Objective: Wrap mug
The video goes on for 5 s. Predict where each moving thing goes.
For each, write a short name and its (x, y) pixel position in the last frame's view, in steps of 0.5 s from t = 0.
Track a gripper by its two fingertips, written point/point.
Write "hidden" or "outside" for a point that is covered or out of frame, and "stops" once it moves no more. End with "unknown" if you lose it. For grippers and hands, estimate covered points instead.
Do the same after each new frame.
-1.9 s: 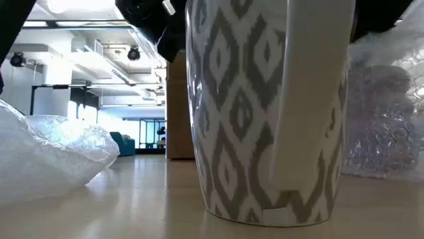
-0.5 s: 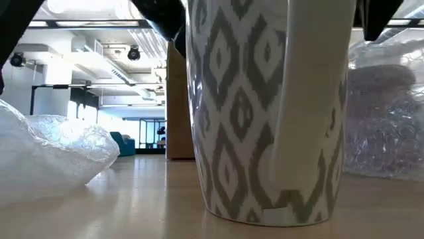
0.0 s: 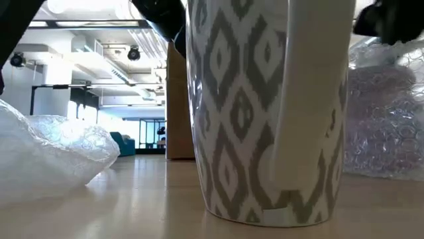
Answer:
pink ribbed mug: (355, 119) (346, 119) (338, 120) (331, 120) (327, 121) (324, 122) (323, 122) (324, 122) (328, 122) (333, 122) (334, 121)
bubble wrap sheet: (354, 110) (352, 112) (349, 114) (347, 113) (346, 107) (346, 103) (344, 111) (338, 129) (339, 126) (339, 123) (340, 122)
left gripper: (272, 90)/(285, 76) (272, 81)/(287, 66) (272, 72)/(290, 56) (272, 67)/(291, 50) (272, 69)/(291, 52) (271, 69)/(290, 52) (268, 80)/(284, 64) (265, 81)/(281, 68) (267, 86)/(280, 75) (268, 92)/(279, 82) (268, 93)/(278, 83)
right gripper: (354, 32)/(388, 45) (345, 42)/(373, 49) (336, 52)/(358, 53) (332, 55)/(348, 52) (334, 48)/(347, 45) (333, 42)/(345, 40) (335, 56)/(347, 55) (335, 69)/(348, 71) (336, 65)/(354, 67) (338, 61)/(360, 63) (337, 61)/(358, 63)

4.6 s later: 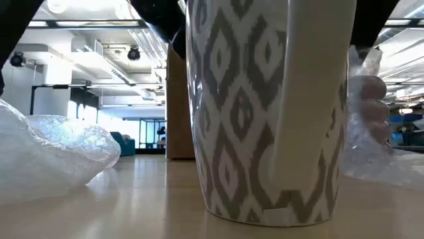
right gripper: (338, 60)/(362, 62) (337, 61)/(357, 63) (335, 62)/(352, 64) (334, 62)/(348, 64) (333, 58)/(347, 61) (330, 61)/(343, 64) (323, 74)/(336, 76) (327, 74)/(340, 74) (374, 27)/(396, 44) (414, 47)/(423, 66) (392, 43)/(402, 64)

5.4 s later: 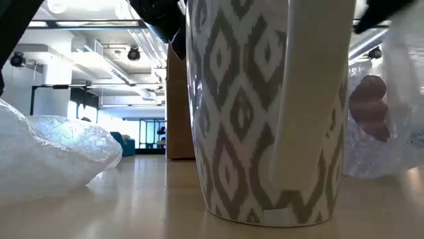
bubble wrap sheet: (347, 105) (338, 124) (338, 125) (338, 125) (339, 123) (344, 114) (344, 112) (344, 117) (344, 117) (344, 115) (344, 112)
left gripper: (268, 93)/(278, 83) (268, 93)/(278, 83) (267, 92)/(277, 82) (267, 92)/(277, 82) (267, 92)/(277, 82) (267, 92)/(277, 82) (266, 92)/(276, 82) (262, 56)/(275, 43) (275, 83)/(285, 73) (272, 86)/(282, 76) (270, 90)/(280, 80)
right gripper: (354, 31)/(359, 33) (325, 76)/(338, 74) (386, 35)/(420, 64) outside outside (399, 56)/(406, 58) (328, 73)/(338, 76) (321, 83)/(331, 86) (321, 83)/(331, 86) (323, 63)/(336, 62) (324, 42)/(341, 38)

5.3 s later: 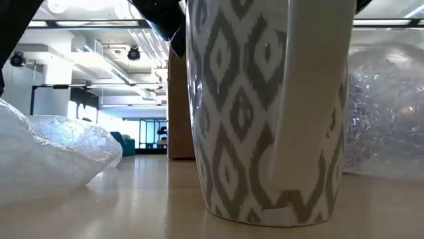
left gripper: (268, 92)/(278, 82) (268, 92)/(278, 82) (268, 92)/(278, 82) (268, 92)/(278, 82) (268, 92)/(278, 82) (264, 82)/(274, 73) (264, 82)/(274, 72) (267, 86)/(277, 76) stops
right gripper: (325, 30)/(344, 23) (383, 1)/(411, 24) outside outside (352, 35)/(359, 39) (332, 56)/(340, 59) (316, 76)/(326, 79) (320, 73)/(331, 75) (325, 53)/(341, 53) (335, 46)/(354, 46) (331, 60)/(347, 63)

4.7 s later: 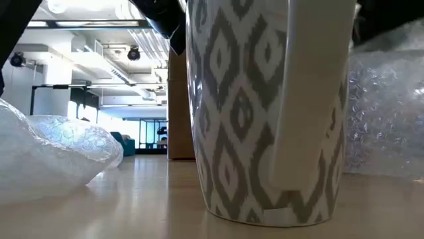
bubble wrap sheet: (344, 108) (344, 106) (345, 104) (347, 98) (347, 98) (347, 98) (347, 99) (348, 99) (348, 100) (344, 104) (342, 105)
left gripper: (268, 88)/(278, 78) (265, 84)/(275, 74) (263, 62)/(273, 52) (267, 86)/(277, 76) (267, 86)/(277, 76) (267, 87)/(277, 77) (267, 87)/(277, 77) (269, 89)/(279, 79) (270, 90)/(280, 80) (270, 92)/(280, 82) (263, 77)/(273, 67)
right gripper: (341, 50)/(361, 52) (325, 66)/(338, 70) (321, 70)/(334, 73) (318, 55)/(332, 58) (318, 49)/(334, 50) (320, 51)/(337, 51) (323, 60)/(340, 60) (333, 39)/(352, 38) (359, 12)/(399, 37) (338, 60)/(354, 58) (318, 73)/(331, 76)

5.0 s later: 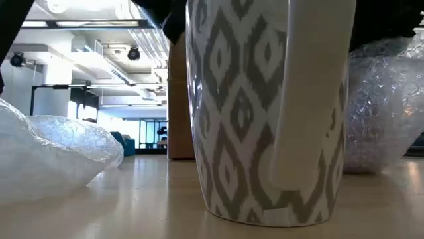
left gripper: (263, 77)/(273, 67) (268, 88)/(278, 78) (270, 92)/(280, 82) (270, 92)/(280, 82) (268, 88)/(278, 78) (266, 84)/(276, 74) (268, 88)/(278, 78) (269, 89)/(279, 79) (269, 89)/(279, 79) (266, 84)/(277, 73) (261, 78)/(275, 66)
right gripper: (318, 73)/(331, 76) (322, 65)/(337, 67) (332, 53)/(353, 52) (331, 60)/(352, 61) (320, 71)/(333, 74) (321, 70)/(335, 72) (325, 64)/(341, 64) (325, 61)/(342, 61) (328, 63)/(344, 63) stops

